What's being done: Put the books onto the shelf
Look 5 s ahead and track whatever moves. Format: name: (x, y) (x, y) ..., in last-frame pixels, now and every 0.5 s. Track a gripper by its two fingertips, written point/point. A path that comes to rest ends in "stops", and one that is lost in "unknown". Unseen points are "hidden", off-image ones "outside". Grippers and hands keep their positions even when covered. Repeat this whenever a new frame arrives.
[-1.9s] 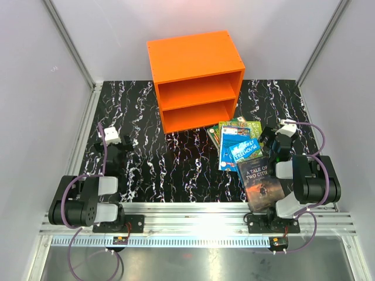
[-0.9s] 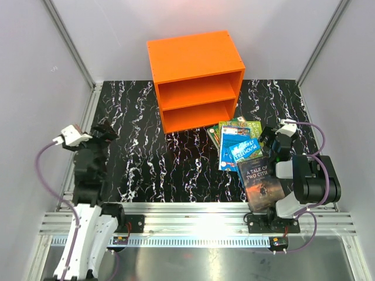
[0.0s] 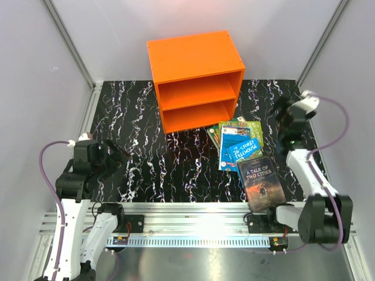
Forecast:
dark A Tale of Two Cities book: (261, 183) (261, 183) (262, 184) (263, 185) (255, 184) (248, 182) (248, 182) (249, 182) (249, 182) (247, 182) (221, 172)
robot's left gripper: (113, 170)/(129, 155) (126, 176)/(141, 162) (124, 184)/(140, 171) (122, 185)/(139, 172) (131, 176)/(146, 165) (163, 180)/(181, 175) (200, 183)/(217, 180) (220, 175)/(236, 172) (226, 176)/(238, 173) (232, 174)/(234, 174) (204, 162)/(207, 162)
robot's right gripper: (277, 102)/(295, 113) (260, 138)/(278, 149) (256, 157)/(273, 169) (262, 161)/(262, 161) (248, 158)/(248, 158) (221, 140)/(229, 149) (249, 147)/(266, 161) (247, 158)/(264, 172) (242, 161)/(258, 174) (240, 161)/(256, 175) (229, 139)/(238, 153)

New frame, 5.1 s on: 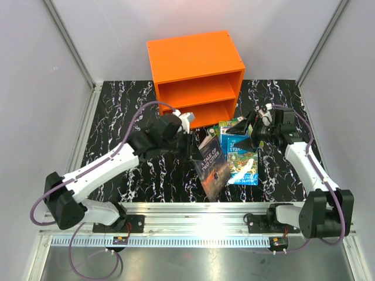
dark A Tale of Two Cities book: (212, 169) (207, 159) (203, 154) (195, 138) (190, 126) (189, 111) (193, 110) (194, 119) (192, 112) (183, 76) (173, 56)
robot's left gripper: (200, 158)/(203, 159) (190, 148)/(193, 148) (183, 141)/(185, 141) (178, 121)/(179, 120) (176, 108)/(177, 107) (171, 91)/(170, 89) (165, 92)/(165, 90) (167, 96)/(167, 95) (168, 90)/(172, 85) (120, 112)/(137, 102) (109, 143)/(125, 133)
robot's right gripper: (227, 132)/(234, 145) (210, 125)/(209, 133) (208, 125)/(203, 133) (206, 135)/(204, 142) (206, 136)/(204, 143) (204, 111)/(195, 124) (212, 105)/(199, 114) (217, 135)/(213, 137) (209, 131)/(207, 133) (188, 84)/(189, 86) (177, 64)/(179, 67)

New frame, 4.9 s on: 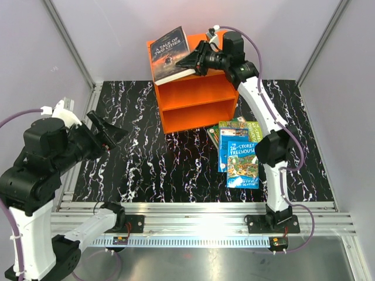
dark A Tale of Two Cities book: (172, 56) (182, 57) (192, 61) stops
blue 26-Storey Treehouse book: (243, 164) (243, 164) (243, 164) (243, 164) (243, 164) (241, 163) (237, 160) (232, 158) (233, 153) (233, 135) (228, 107)
blue book with round logo: (233, 150) (233, 150) (233, 150) (233, 150) (233, 150) (232, 149) (229, 145) (226, 143) stops
robot's left gripper: (111, 141)/(127, 131) (110, 149)/(126, 138) (118, 145)/(134, 134) (128, 144)/(143, 134) (154, 151)/(170, 144) (157, 152)/(173, 146) (152, 158)/(168, 151) (156, 159)/(173, 153) (161, 156)/(177, 150) (177, 152)/(192, 147) (197, 115)/(210, 112)
robot's right gripper: (176, 66)/(178, 69) (182, 58)/(190, 72) (201, 67)/(217, 76) (223, 98)/(243, 105) (244, 145)/(263, 155) (244, 155)/(260, 167) (239, 150)/(252, 162) (236, 153)/(237, 155) (243, 154)/(245, 155) (246, 129)/(247, 131) (241, 106)/(242, 108)

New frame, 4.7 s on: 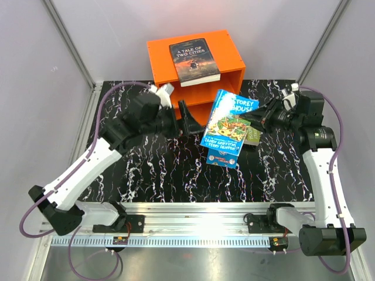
blue 26-Storey Treehouse book: (230, 122) (226, 94) (222, 65) (206, 49) (200, 52) (191, 57) (190, 59) (189, 60) (189, 60) (190, 60) (192, 60)
robot's left gripper: (188, 133)/(202, 129) (203, 112)/(212, 110) (209, 71)/(211, 70) (187, 41)/(188, 39) (188, 56)/(190, 54) (177, 62)/(182, 56) (169, 70)/(183, 56) (162, 80)/(173, 71) (162, 72)/(164, 71) (172, 73)/(173, 73) (171, 65)/(172, 64)
robot's right gripper: (242, 117)/(243, 119) (241, 100)/(241, 102) (243, 46)/(239, 65) (239, 63)/(237, 81) (237, 70)/(237, 88) (236, 77)/(237, 94) (236, 83)/(237, 100) (236, 87)/(237, 104) (233, 90)/(235, 107) (229, 92)/(232, 108) (229, 93)/(232, 109)

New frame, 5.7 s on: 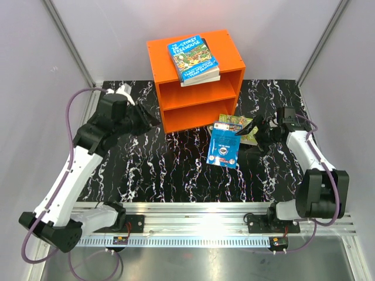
blue book with round logo: (224, 145) (222, 143) (220, 142) (213, 151) (206, 164) (201, 172) (201, 172) (201, 172) (200, 172) (201, 170) (202, 169)
lime green 65-Storey Treehouse book: (238, 129) (238, 129) (238, 129) (236, 133) (237, 140) (237, 151) (238, 157) stops
robot's left gripper: (157, 125)/(160, 123) (142, 147)/(153, 141) (137, 156)/(149, 149) (137, 156)/(150, 149) (143, 160)/(155, 153) (148, 165)/(159, 159) (156, 181)/(168, 175) (175, 188)/(188, 184) (190, 187)/(203, 182) (194, 190)/(206, 185) (182, 189)/(194, 185)
robot's right gripper: (236, 135)/(246, 151) (234, 144)/(245, 158) (229, 136)/(236, 149) (219, 141)/(222, 146) (225, 143)/(230, 148) (230, 163)/(235, 169) (228, 166)/(241, 178) (219, 168)/(232, 179) (207, 169)/(218, 176) (211, 170)/(212, 170) (214, 177)/(215, 177)

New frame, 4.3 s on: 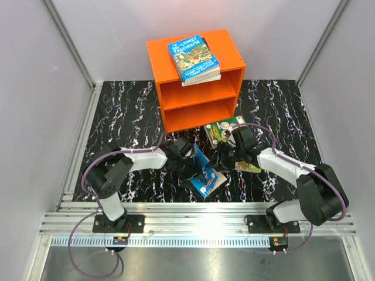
blue book with round logo: (201, 171) (202, 169) (200, 136) (192, 68) (196, 34) (193, 43) (195, 49) (197, 54) stops
robot's left gripper: (195, 189)/(206, 184) (189, 193)/(201, 188) (171, 182)/(184, 177) (159, 186)/(172, 180) (155, 188)/(168, 182) (150, 191)/(163, 183) (148, 189)/(161, 180) (145, 190)/(157, 181) stops
robot's right gripper: (206, 167)/(212, 170) (214, 179)/(214, 179) (210, 143)/(211, 143) (213, 73)/(213, 73) (216, 34)/(216, 34) (208, 48)/(208, 49) (215, 52)/(215, 52) (212, 50)/(217, 54) (213, 54)/(223, 63) (224, 51)/(238, 58) (232, 78)/(232, 78)

